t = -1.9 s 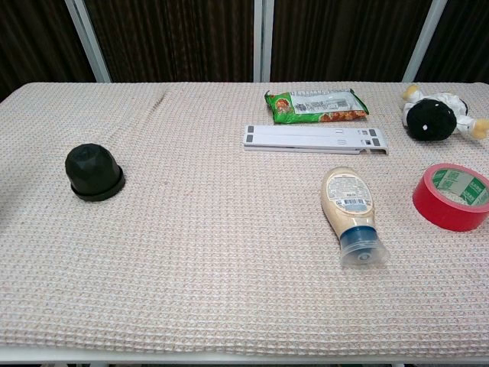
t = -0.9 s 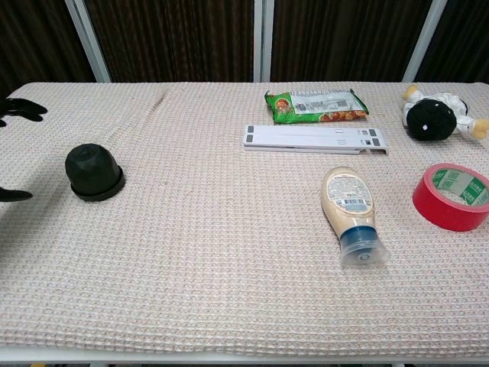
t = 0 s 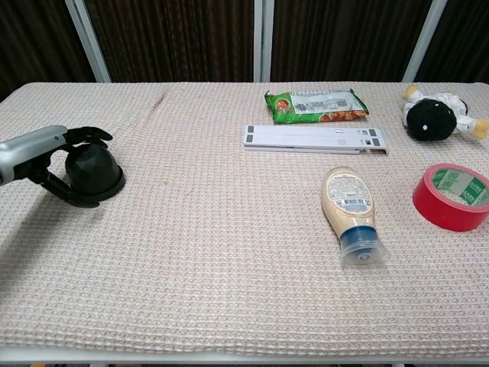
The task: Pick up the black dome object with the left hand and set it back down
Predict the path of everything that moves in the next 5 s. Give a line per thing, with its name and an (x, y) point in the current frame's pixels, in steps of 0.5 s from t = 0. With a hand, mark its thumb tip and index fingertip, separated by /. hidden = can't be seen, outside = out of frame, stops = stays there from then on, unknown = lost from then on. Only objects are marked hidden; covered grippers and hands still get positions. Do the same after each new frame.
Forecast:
black dome cup: (92, 170) (92, 170) (93, 170) (92, 171) (92, 152) (90, 58) (95, 68) (94, 43) (90, 132) (132, 126) (88, 86)
black round tray: (98, 183) (98, 183) (99, 183) (97, 185) (98, 165) (94, 74) (98, 84) (96, 61) (90, 142) (133, 139) (87, 98)
left robot hand: (99, 205)/(108, 147) (105, 202)/(114, 151) (104, 204)/(109, 152) (106, 203)/(105, 153) (108, 183)/(109, 136) (107, 97)/(112, 46) (107, 107)/(117, 53) (105, 82)/(116, 29) (97, 162)/(114, 124) (137, 163)/(160, 119) (95, 119)/(113, 78)

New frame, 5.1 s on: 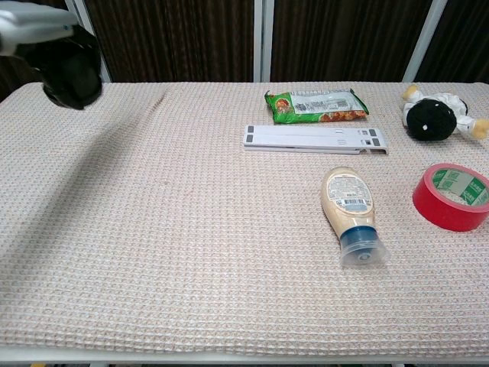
black dome cup: (75, 76) (132, 114) (102, 113) (94, 109) (93, 135) (124, 158) (122, 163) (122, 165) (121, 166) (125, 166) (107, 140)
black round tray: (73, 88) (132, 125) (102, 124) (94, 120) (93, 146) (125, 169) (125, 174) (125, 177) (125, 178) (129, 180) (130, 179)
left robot hand: (83, 109)/(99, 67) (135, 148)/(159, 103) (108, 144)/(127, 103) (102, 140)/(119, 100) (102, 164)/(116, 128) (132, 187)/(147, 151) (131, 193)/(141, 154) (131, 197)/(147, 155) (116, 188)/(134, 144) (117, 186)/(131, 143) (100, 157)/(110, 116)

